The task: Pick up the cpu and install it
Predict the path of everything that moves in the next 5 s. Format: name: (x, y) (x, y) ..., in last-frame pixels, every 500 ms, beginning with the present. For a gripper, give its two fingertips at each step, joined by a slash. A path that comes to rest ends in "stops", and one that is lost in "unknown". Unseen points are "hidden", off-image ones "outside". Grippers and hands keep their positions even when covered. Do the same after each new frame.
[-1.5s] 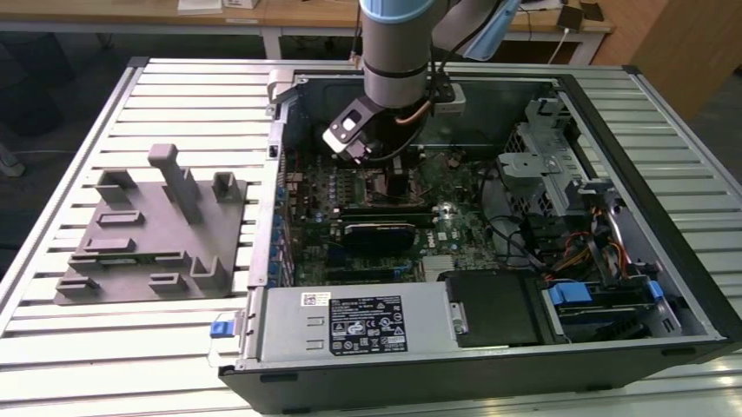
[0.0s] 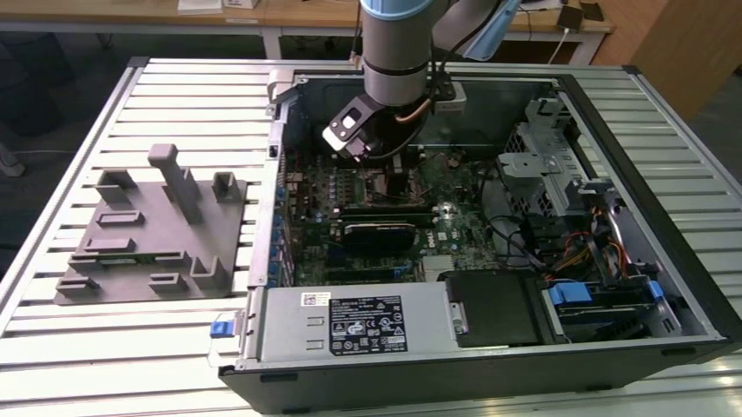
gripper: (392, 202)/(389, 178) (392, 200)/(390, 180) (392, 201)/(390, 181) (392, 201)/(390, 181) (392, 201)/(390, 181) (392, 202)/(389, 179) (393, 201)/(390, 178) (393, 197)/(390, 173) (394, 192)/(391, 168) (395, 188)/(392, 164) (395, 185)/(392, 161)

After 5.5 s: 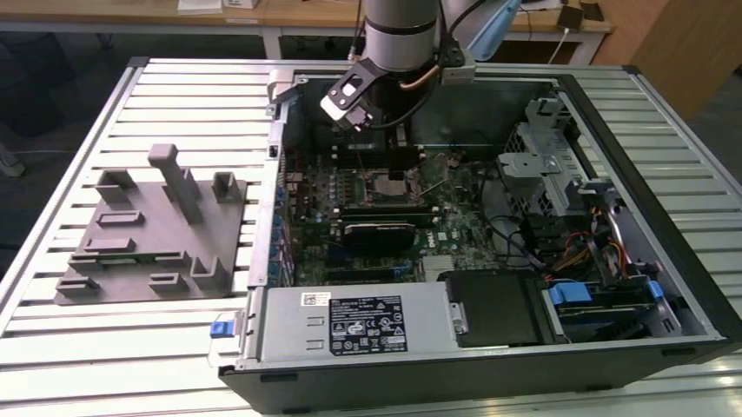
gripper: (395, 183)/(392, 159) (395, 183)/(392, 159) (395, 180)/(393, 165) (394, 175)/(393, 170) (394, 172)/(394, 172) (394, 173)/(394, 172) (394, 173)/(394, 172) (394, 172)/(394, 172) (394, 169)/(394, 168) (395, 164)/(395, 164) (396, 161)/(396, 161)

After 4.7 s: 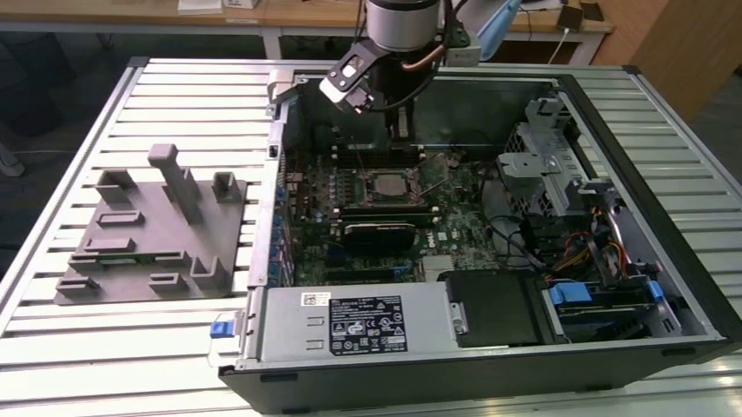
gripper: (395, 162)/(395, 162) (396, 161)/(396, 161) (398, 161)/(398, 160) (409, 161)/(409, 160) (419, 160)/(418, 160) (429, 160)/(429, 160) (441, 160)/(441, 160) (453, 160)/(453, 160) (461, 161)/(461, 161) (461, 165)/(461, 165) (460, 169)/(460, 168)

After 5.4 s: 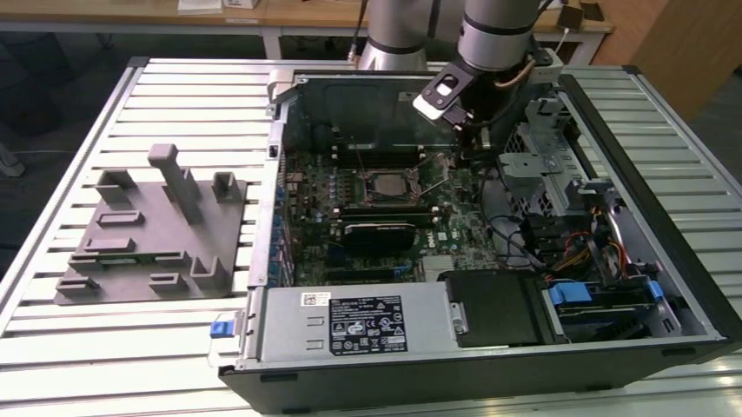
metal CPU socket retention frame: (431, 174) (431, 174) (431, 174) (431, 173) (430, 173) (429, 172) (428, 171) (422, 170) (417, 169) (413, 168) (404, 173)
gripper: (460, 170)/(460, 170) (458, 172)/(458, 171) (456, 172)/(455, 172) (454, 173)/(454, 172) (452, 173)/(452, 172) (452, 173)/(451, 172) (446, 173)/(446, 172) (438, 173)/(438, 172) (430, 173)/(430, 173) (425, 173)/(425, 173) (421, 173)/(421, 173)

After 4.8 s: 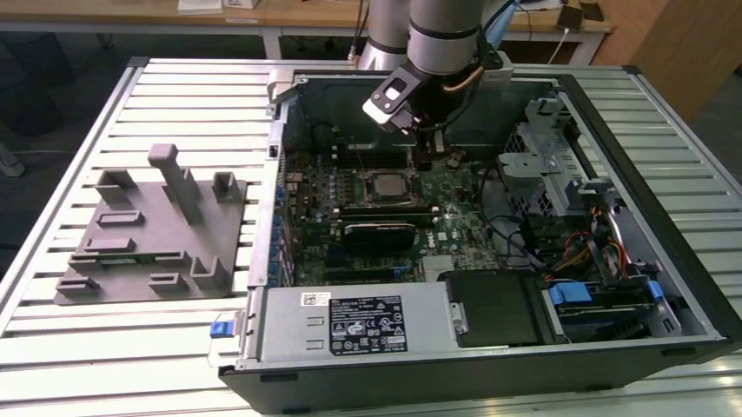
metal CPU socket retention frame: (409, 168) (396, 180) (391, 185) stops
gripper: (422, 173)/(422, 173) (421, 173)/(421, 173) (419, 173)/(419, 173) (414, 174)/(414, 173) (413, 174)/(413, 174) (409, 175)/(409, 175) (404, 177)/(404, 176) stops

